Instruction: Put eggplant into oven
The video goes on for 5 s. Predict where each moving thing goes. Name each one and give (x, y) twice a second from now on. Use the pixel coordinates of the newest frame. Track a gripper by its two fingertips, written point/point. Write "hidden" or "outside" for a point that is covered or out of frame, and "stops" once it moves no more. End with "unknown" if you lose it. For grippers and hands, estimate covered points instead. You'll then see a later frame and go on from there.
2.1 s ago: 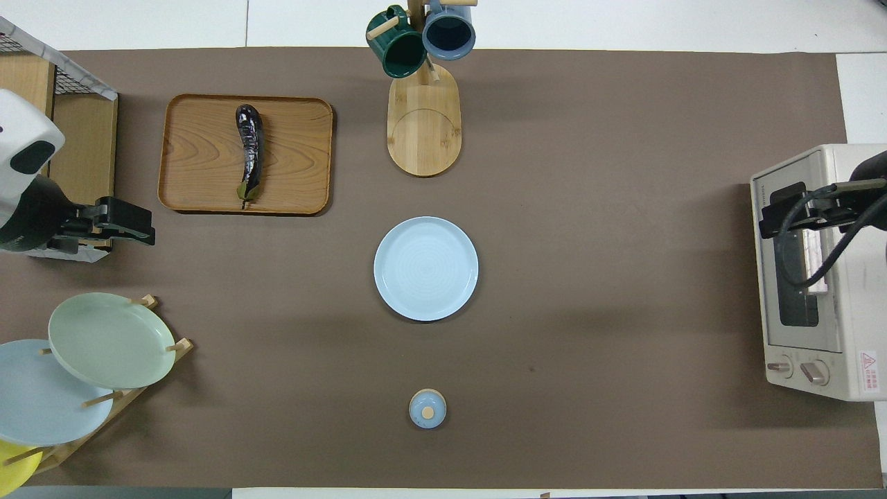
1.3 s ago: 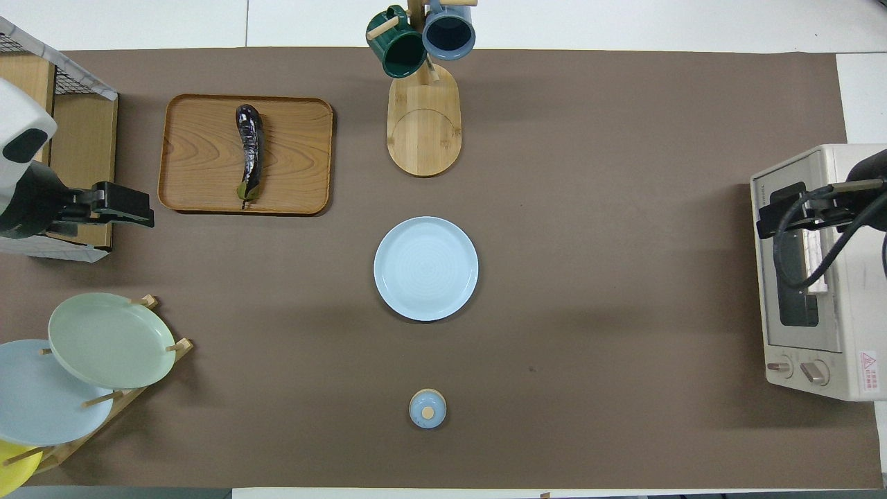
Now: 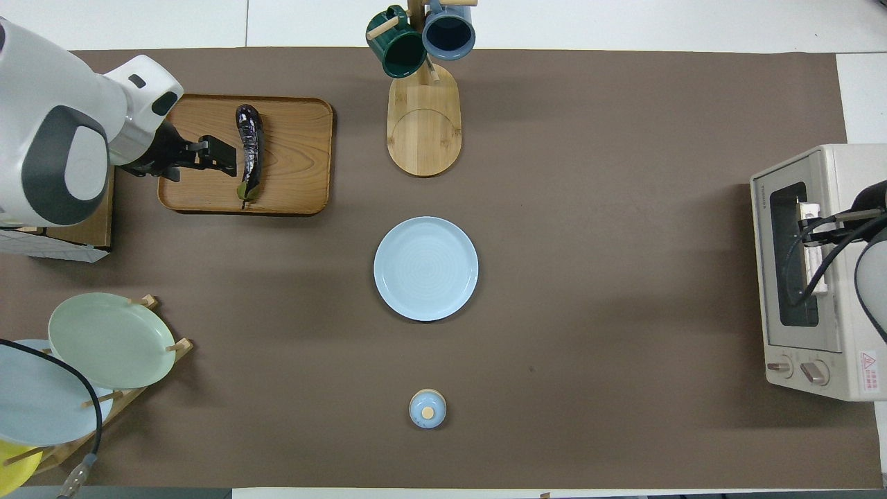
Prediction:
dark purple eggplant: (249, 152) (249, 152) (249, 152) (249, 152) (249, 151) (269, 165) (322, 205) (401, 252) (428, 264) (434, 264) (441, 263)
oven door with glass window: (796, 252) (796, 252) (787, 252) (764, 254) (733, 257) (721, 260) stops
robot's left gripper: (229, 167)/(176, 172) (267, 159)/(221, 161) (268, 158)/(224, 157) (271, 163)/(231, 161) (260, 164)/(243, 163) (256, 159)/(242, 159) (312, 202)/(296, 203) (416, 259)/(400, 260) (438, 264)/(423, 265) (440, 266)/(424, 267) (432, 254)/(382, 256)
robot's right gripper: (811, 238)/(811, 238) (813, 250)/(812, 250) (807, 254)/(806, 254) (744, 256)/(743, 256) (679, 254)/(679, 254) (667, 256)/(666, 256) (649, 255)/(645, 256) (667, 249)/(623, 254) (666, 242)/(614, 250) (667, 243)/(615, 249) (644, 244)/(593, 249)

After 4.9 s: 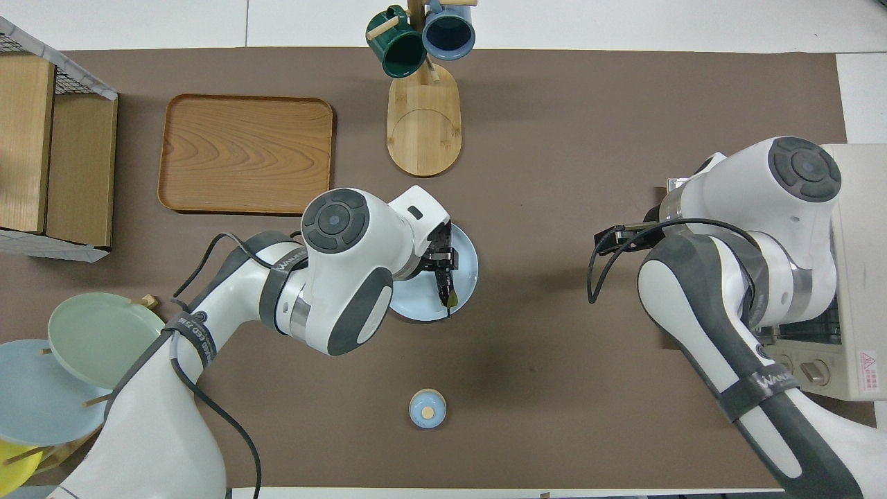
dark purple eggplant: (441, 263) (441, 263) hidden hidden hidden (467, 246) (540, 234) (653, 233) hidden hidden hidden
light blue plate: (425, 268) (425, 268) (425, 268) (432, 263) (438, 258) (451, 252) (524, 240) (638, 241) hidden hidden hidden
robot's left gripper: (442, 261)/(402, 263) (328, 205)/(271, 208) (215, 188)/(153, 191) (170, 226)/(98, 230) (172, 233)/(100, 237) (169, 235)/(97, 240) (147, 233)/(71, 236) (149, 233)/(74, 236) (151, 241)/(78, 244) (151, 236)/(78, 239) (150, 232)/(77, 235)
robot's right gripper: (655, 246)/(604, 249) (552, 242)/(499, 252) (431, 230)/(380, 239) (404, 252)/(358, 264) (390, 275)/(376, 279) (403, 268)/(402, 268) (474, 249)/(472, 249) (628, 252)/(627, 252) (705, 256)/(703, 256) (731, 267)/(729, 268) (742, 269)/(724, 274)

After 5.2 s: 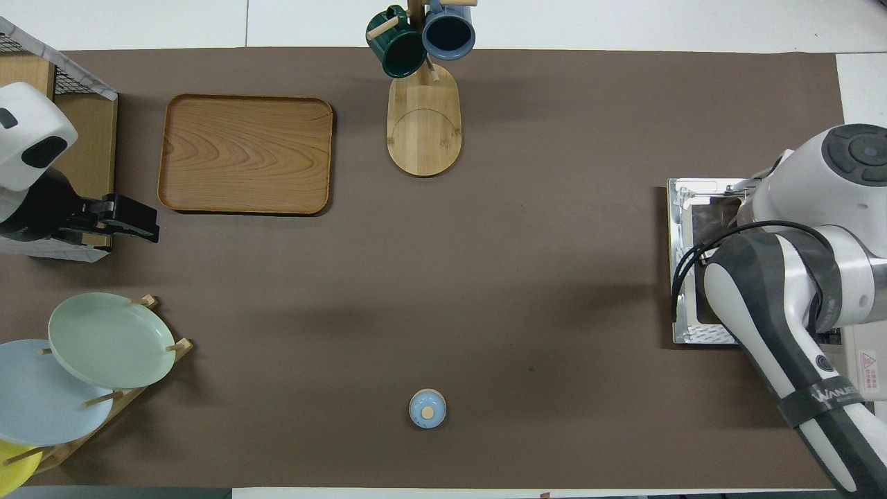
oven door with glass window: (718, 261) (718, 261) (718, 261) (718, 261) (721, 259) hidden (775, 252) (796, 252) stops
robot's right gripper: (733, 261)/(717, 265) (642, 253)/(642, 253) (656, 262)/(656, 263) (661, 268)/(661, 268) (674, 261)/(673, 261) (745, 236)/(744, 237) (806, 238)/(806, 238) (826, 230)/(800, 236) (852, 224)/(781, 241) stops

